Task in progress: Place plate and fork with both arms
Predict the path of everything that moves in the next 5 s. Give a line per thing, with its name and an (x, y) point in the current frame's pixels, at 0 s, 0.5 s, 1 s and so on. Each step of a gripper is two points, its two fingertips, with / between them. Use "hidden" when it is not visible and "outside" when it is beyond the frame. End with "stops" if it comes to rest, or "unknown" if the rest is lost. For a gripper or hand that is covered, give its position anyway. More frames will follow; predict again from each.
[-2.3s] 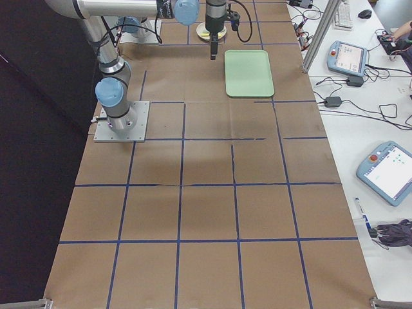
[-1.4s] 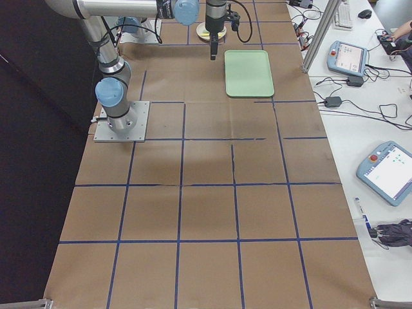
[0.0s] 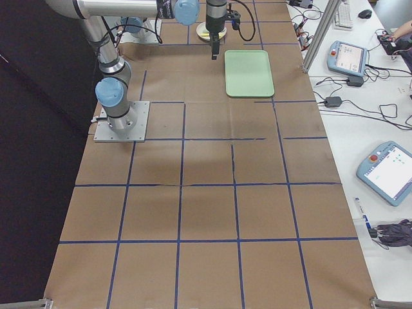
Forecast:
cream round plate: (211, 31) (211, 31) (211, 31) (211, 31) (211, 31) (211, 31) (211, 31) (211, 32) (213, 31) (219, 31) (232, 40)
yellow plastic fork: (212, 34) (212, 34) (212, 34) (212, 34) (212, 34) (212, 34) (212, 35) (212, 35) (214, 34) (220, 35) (233, 44)
pale green spoon: (212, 30) (212, 30) (212, 30) (212, 30) (212, 30) (212, 31) (212, 31) (212, 32) (214, 30) (220, 31) (234, 39)
robot's left gripper: outside outside/(205, 1) (209, 3)/(208, 10) (211, 9)/(209, 14) (214, 15)/(212, 19) (216, 19)/(215, 22) (215, 22)/(214, 24) (214, 24)/(214, 24) (215, 22)/(215, 22) (217, 20)/(217, 21) (228, 25)/(228, 25)

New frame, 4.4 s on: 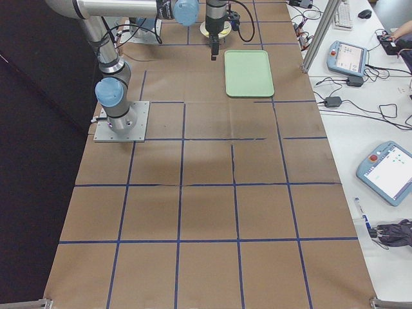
cream round plate: (216, 29) (229, 38) (242, 47) (250, 57) (256, 66) (255, 67) (253, 67) stops
yellow plastic fork: (216, 33) (230, 42) (243, 51) (252, 62) (257, 71) (255, 72) stops
pale green spoon: (217, 28) (230, 37) (243, 46) (252, 56) (257, 65) (256, 67) (254, 67) stops
robot's left gripper: (216, 20)/(216, 20) (224, 23)/(224, 23) (241, 35)/(241, 35) (254, 51)/(254, 51) (255, 56)/(255, 56) (253, 57)/(253, 57) (249, 57)/(249, 58) (246, 40)/(247, 44) (227, 9)/(228, 16) outside/(207, 1) outside
robot's right gripper: (212, 47)/(214, 60) (212, 47)/(214, 60) (212, 47)/(214, 60) (212, 47)/(214, 60) (212, 47)/(213, 60) (212, 48)/(213, 60) (212, 48)/(213, 60) (212, 47)/(214, 60) (213, 46)/(214, 59) (215, 46)/(216, 59) (225, 47)/(225, 59)

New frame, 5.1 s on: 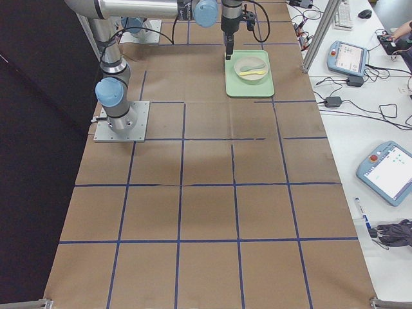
robot's right gripper: (226, 47)/(227, 59) (240, 42)/(241, 53) (250, 43)/(251, 54) (253, 53)/(254, 63) (253, 62)/(253, 71) (252, 68)/(252, 73) (251, 70)/(251, 75) (250, 72)/(251, 76) (250, 73)/(250, 77) (250, 74)/(251, 75) (251, 72)/(251, 73)

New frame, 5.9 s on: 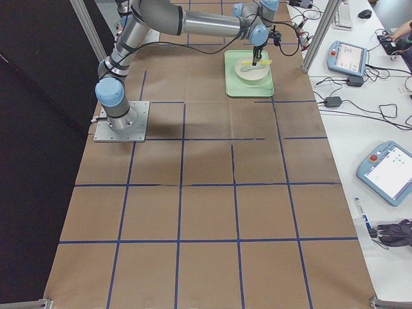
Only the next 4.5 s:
yellow plastic fork: (257, 62) (255, 74) (253, 86) (252, 91) stops
robot's right gripper: (254, 64)/(254, 65) (253, 76)/(253, 77) (251, 88)/(251, 89) (250, 89)/(250, 91) (252, 80)/(253, 90) (249, 68)/(251, 79) (231, 59)/(233, 71) (216, 52)/(217, 64) stops

